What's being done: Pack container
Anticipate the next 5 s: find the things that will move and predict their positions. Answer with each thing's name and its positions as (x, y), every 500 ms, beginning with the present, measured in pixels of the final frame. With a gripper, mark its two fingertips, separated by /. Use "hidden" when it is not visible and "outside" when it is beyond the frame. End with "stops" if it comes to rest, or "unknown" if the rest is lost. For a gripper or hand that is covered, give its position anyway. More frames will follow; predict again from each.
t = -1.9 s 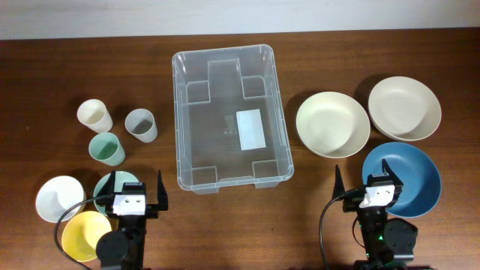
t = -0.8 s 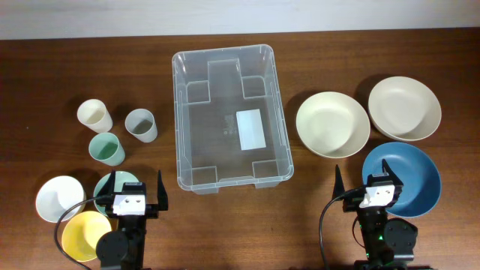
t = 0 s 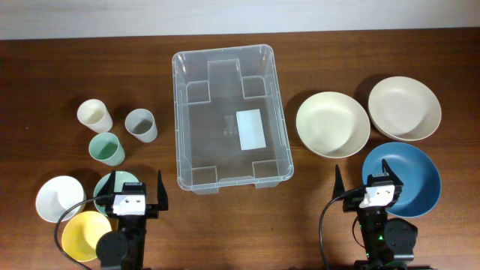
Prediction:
robot's left gripper: (115, 171)/(158, 171) (115, 172)/(158, 171) (106, 167)/(151, 163) (103, 146)/(148, 142) (103, 142)/(148, 137) (103, 141)/(148, 136) stops
robot's right gripper: (338, 166)/(379, 161) (338, 165)/(379, 162) (350, 158)/(390, 161) (352, 123)/(394, 129) (351, 120)/(392, 127) (454, 106)/outside (425, 118)/(448, 141) (419, 124)/(436, 141) (417, 124)/(428, 135) (418, 125)/(426, 134) (423, 130)/(424, 131)

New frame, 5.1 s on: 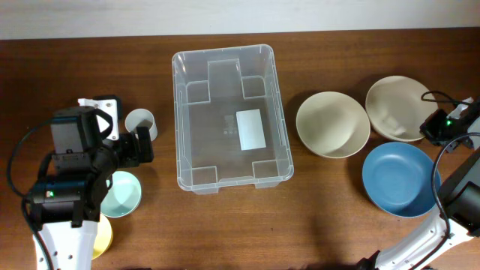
beige bowl: (401, 109) (395, 102) (381, 72) (314, 65) (244, 86) (226, 91) (223, 102) (223, 110) stops
robot's right gripper: (423, 131)/(423, 131) (419, 119)/(419, 119) (412, 105)/(412, 105) (337, 58)/(337, 58) (268, 78)/(268, 78) (252, 74)/(252, 74) (248, 82)/(250, 82) (253, 74)/(272, 68) (389, 45)/(427, 58) (359, 104)/(387, 115) (351, 119)/(369, 126)

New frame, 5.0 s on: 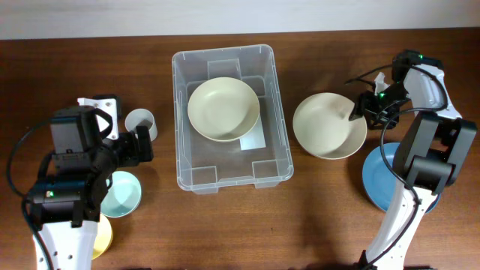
cream bowl: (330, 126) (331, 126) (332, 113) (333, 99) (301, 55) (222, 80) (222, 101) (223, 105) stops
robot's right gripper: (351, 119)/(369, 126) (352, 123)/(364, 128) (355, 127)/(355, 127) (357, 117)/(357, 117) (331, 54)/(331, 54) (252, 66)/(252, 66) (251, 91)/(253, 90) (260, 84)/(267, 81) (338, 95)/(338, 95) (311, 140)/(311, 140) (283, 151)/(283, 151)

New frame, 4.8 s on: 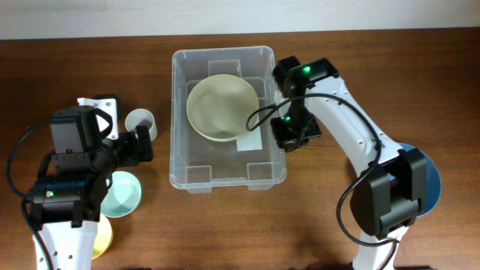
dark blue bowl: (401, 180) (401, 180) (401, 180) (401, 180) (401, 180) (401, 180) (399, 175) (396, 171) (387, 147) (332, 89) (262, 75)
robot's right gripper: (287, 150)/(287, 150) (310, 131)/(313, 130) (412, 101)/(438, 117) (449, 156)/(473, 193) (415, 196)/(425, 232) (400, 195)/(408, 225) (403, 194)/(407, 210) (402, 201)/(403, 205) (393, 194)/(393, 194) (365, 97)/(365, 97) (294, 75)/(294, 75)

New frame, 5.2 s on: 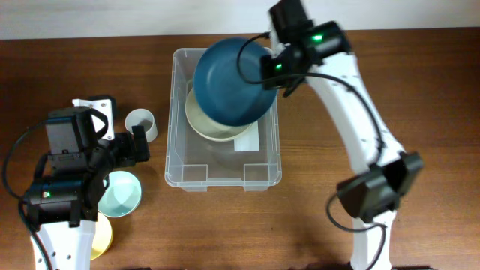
dark blue bowl: (236, 82) (223, 102) (221, 106) stops
cream cup: hidden hidden hidden hidden (95, 116) (95, 116) (97, 103) (102, 82) (130, 74) (235, 113) (250, 144)
robot's left gripper: (97, 139)/(143, 133) (97, 139)/(143, 133) (97, 139)/(143, 133) (96, 140)/(141, 133) (41, 103)/(85, 86) (56, 124)/(91, 107) (80, 127)/(87, 124) (77, 108)/(78, 108) (129, 72)/(129, 71) (231, 118)/(231, 118) (239, 139)/(240, 140)
robot's right gripper: (272, 80)/(273, 80) (252, 95)/(258, 94) (283, 77)/(294, 76) (399, 80)/(420, 88) (398, 153)/(422, 164) (394, 162)/(418, 173) stops

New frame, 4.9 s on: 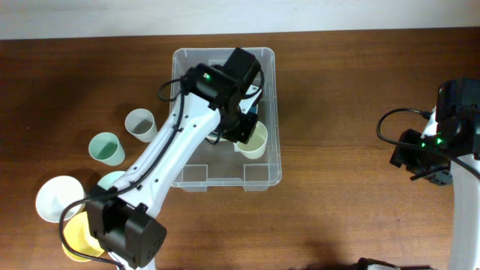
cream cup: (251, 140) (247, 158) (246, 165) (248, 161) stops
green cup: (107, 149) (107, 149) (107, 149) (107, 149) (107, 149) (107, 149) (107, 149) (107, 149) (107, 141) (173, 101) (257, 140)
robot's left gripper: (239, 136)/(239, 136) (238, 154)/(238, 155) (231, 152)/(246, 157) (172, 92)/(204, 98) (51, 134)/(84, 116) (83, 168)/(111, 151) (79, 167)/(106, 150) (94, 159)/(100, 155) (97, 151)/(98, 151) (152, 94)/(152, 94) (246, 139)/(246, 140)

